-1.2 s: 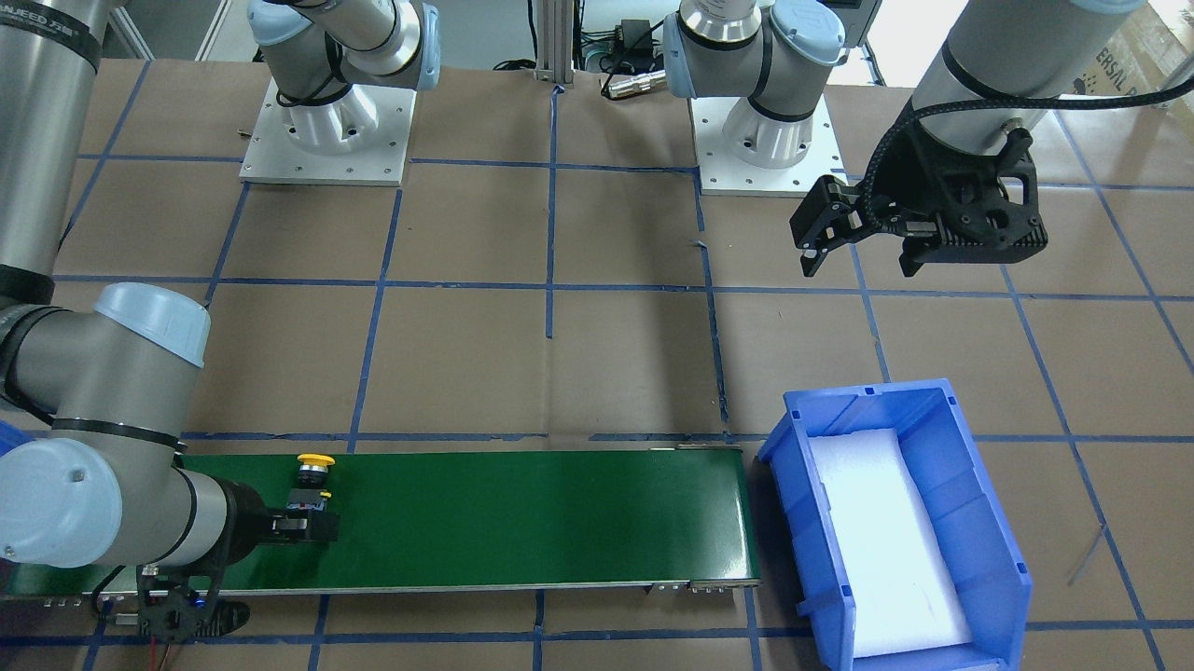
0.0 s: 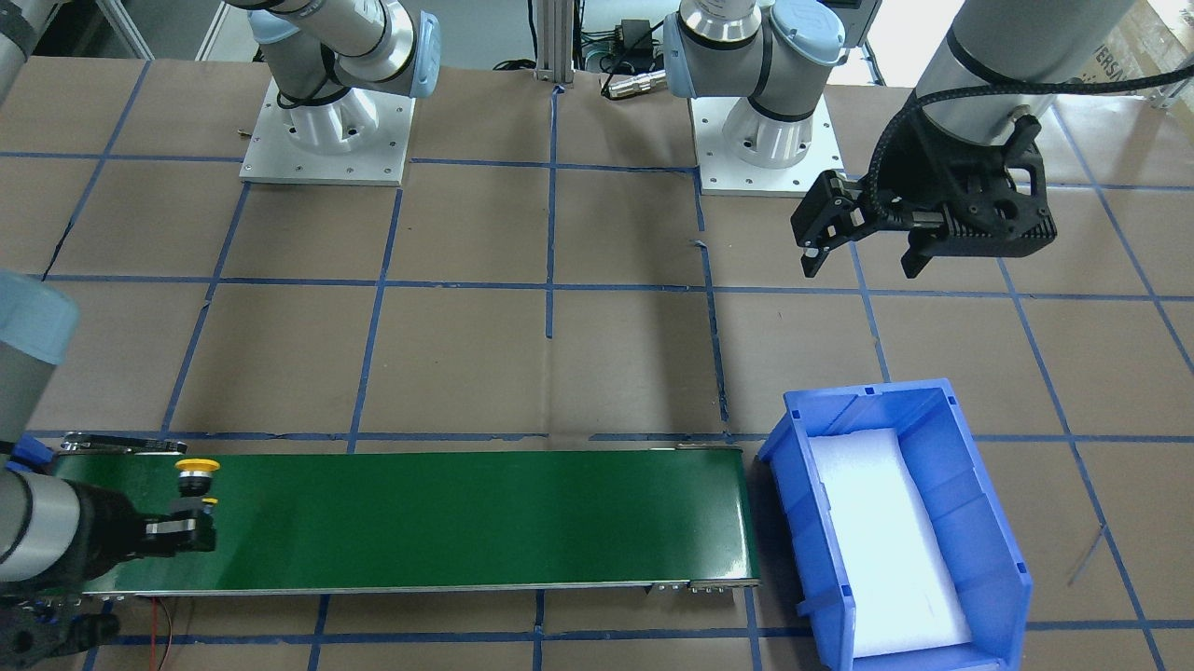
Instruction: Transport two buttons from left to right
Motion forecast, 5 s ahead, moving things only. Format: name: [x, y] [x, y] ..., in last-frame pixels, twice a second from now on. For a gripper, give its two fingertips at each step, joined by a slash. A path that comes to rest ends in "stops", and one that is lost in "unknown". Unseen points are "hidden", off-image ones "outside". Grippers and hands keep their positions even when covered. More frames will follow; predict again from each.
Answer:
yellow-capped push button: [194, 490] [48, 494] hidden hidden hidden hidden hidden hidden hidden hidden hidden
robot's right gripper: [212, 542]/[178, 547] [40, 548]/outside outside outside outside outside outside outside outside outside outside

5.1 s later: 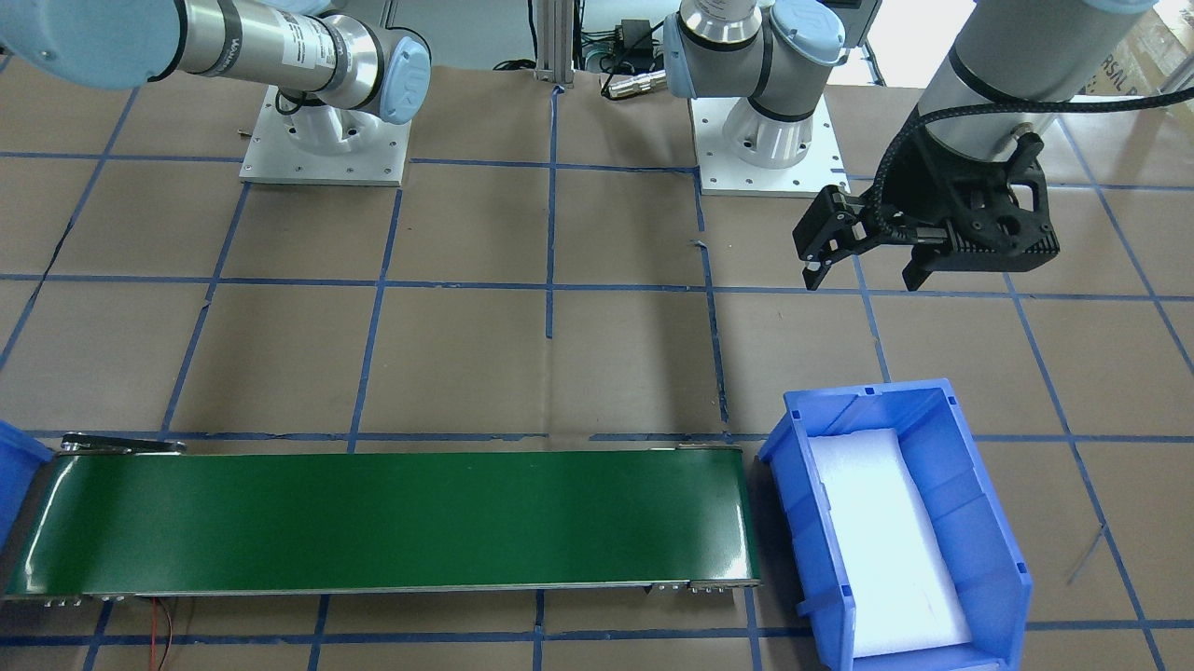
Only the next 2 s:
robot's right gripper: outside outside [154, 507]/[22, 562] [249, 362]/[132, 386] [287, 268]/[184, 279]

